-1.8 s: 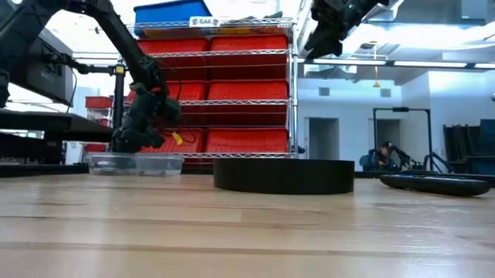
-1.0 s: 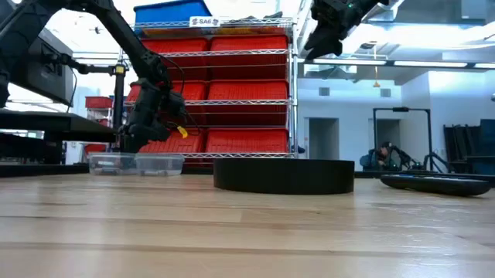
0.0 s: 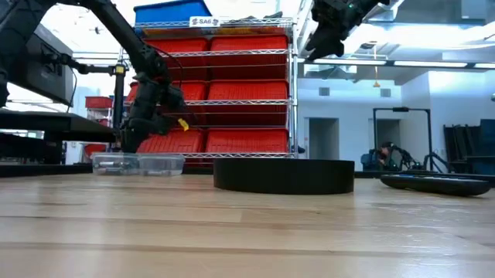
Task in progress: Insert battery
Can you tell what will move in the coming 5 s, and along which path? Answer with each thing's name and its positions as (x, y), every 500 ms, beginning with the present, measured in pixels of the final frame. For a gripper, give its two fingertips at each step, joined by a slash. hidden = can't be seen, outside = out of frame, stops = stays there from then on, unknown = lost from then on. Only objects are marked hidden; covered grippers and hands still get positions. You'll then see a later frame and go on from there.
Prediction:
small battery: (121, 169) (117, 168) (119, 166) (121, 164) (169, 124) (229, 74) (273, 25) hidden hidden hidden hidden
left gripper: (125, 164)/(120, 163) (118, 167)/(113, 165) (120, 165)/(116, 164) (123, 163)/(119, 162) (171, 124)/(167, 122) (230, 76)/(227, 72) (275, 27)/(271, 24) outside outside outside outside
right gripper: (308, 60)/(306, 49) (308, 60)/(306, 49) (308, 60)/(306, 49) (308, 60)/(306, 49) (310, 72)/(307, 59) (313, 87)/(310, 71) (307, 42)/(304, 33) (303, 3)/(301, 2) (296, 1)/(295, 0) stops

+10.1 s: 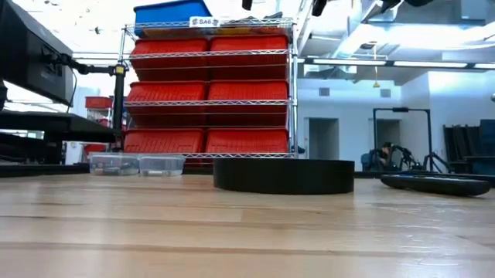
small battery: hidden hidden hidden (307, 40) (304, 71) (300, 110) (296, 149) hidden hidden hidden hidden
left gripper: outside outside (268, 15)/(272, 5) (237, 44)/(241, 35) (214, 52)/(218, 41) (196, 52)/(198, 40) (177, 52)/(179, 38) (182, 50)/(185, 36) (193, 47)/(197, 34) (231, 59)/(237, 49) (252, 107)/(257, 99)
right gripper: outside outside (308, 1)/(306, 0) (306, 33)/(309, 28) (303, 72)/(304, 66) (300, 111)/(296, 105) (298, 150)/(289, 144) (305, 134)/(300, 128) (316, 104)/(314, 99) (336, 120)/(338, 116) (331, 143)/(330, 139)

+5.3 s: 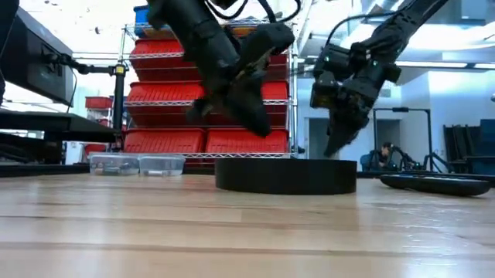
left gripper: (265, 135)/(268, 130) (279, 147)/(283, 143) (286, 158)/(289, 154) (284, 160)/(287, 157) (282, 160)/(286, 157) (281, 157)/(284, 154) (280, 154)/(283, 151) (284, 157)/(287, 154) (287, 161)/(290, 157) (285, 162)/(287, 158) (281, 163)/(284, 160)
right gripper: (327, 157)/(325, 154) (324, 160)/(321, 157) (325, 168)/(322, 165) (324, 168)/(321, 165) (322, 168)/(319, 165) stops

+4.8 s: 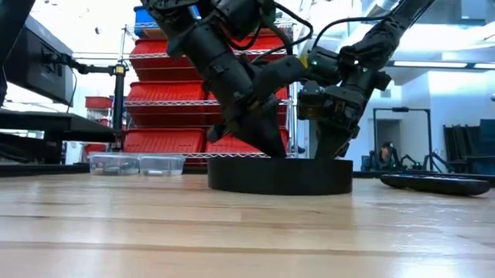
round black wall clock: (280, 176) (278, 176) (274, 175) (270, 175) (269, 175) (269, 175) (267, 175) (274, 175) (265, 130) (282, 101) (290, 102)
left gripper: (283, 162)/(285, 158) (278, 164)/(282, 161) (257, 133)/(260, 129) (235, 101)/(239, 98) (188, 41)/(191, 37) (158, 14)/(161, 11) (149, 7)/(152, 4) stops
right gripper: (319, 168)/(316, 165) (319, 168)/(316, 165) (308, 148)/(305, 145) (298, 128)/(295, 125) (323, 109)/(309, 113) (336, 125)/(315, 126) (329, 159)/(314, 156) (321, 181)/(315, 177) (296, 93)/(294, 86) (308, 36)/(303, 39) (312, 36)/(308, 39)

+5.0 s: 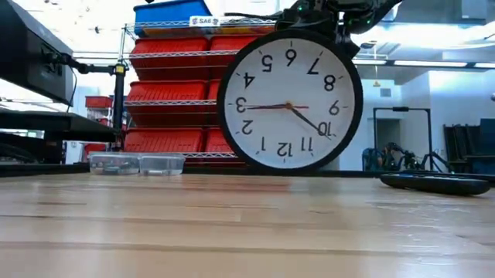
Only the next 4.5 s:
round black wall clock: (290, 102) (290, 102) (290, 102) (289, 101) (292, 100) (306, 98) (294, 92) (291, 93) (290, 100) (307, 123)
left gripper: (148, 3)/(151, 1) (148, 3)/(151, 1) (148, 3)/(151, 1) (196, 40)/(192, 32) (234, 63)/(226, 57) (248, 77)/(243, 71) (251, 68)/(240, 69) (251, 66)/(239, 67) (257, 68)/(244, 70) (289, 92)/(277, 98)
right gripper: (312, 36)/(308, 39) (312, 36)/(308, 39) (312, 36)/(308, 39) (312, 34)/(307, 38) (311, 35)/(306, 38) (311, 33)/(306, 38) (311, 25)/(306, 32) (308, 24)/(303, 35) (307, 37)/(303, 50) (309, 57)/(309, 68)

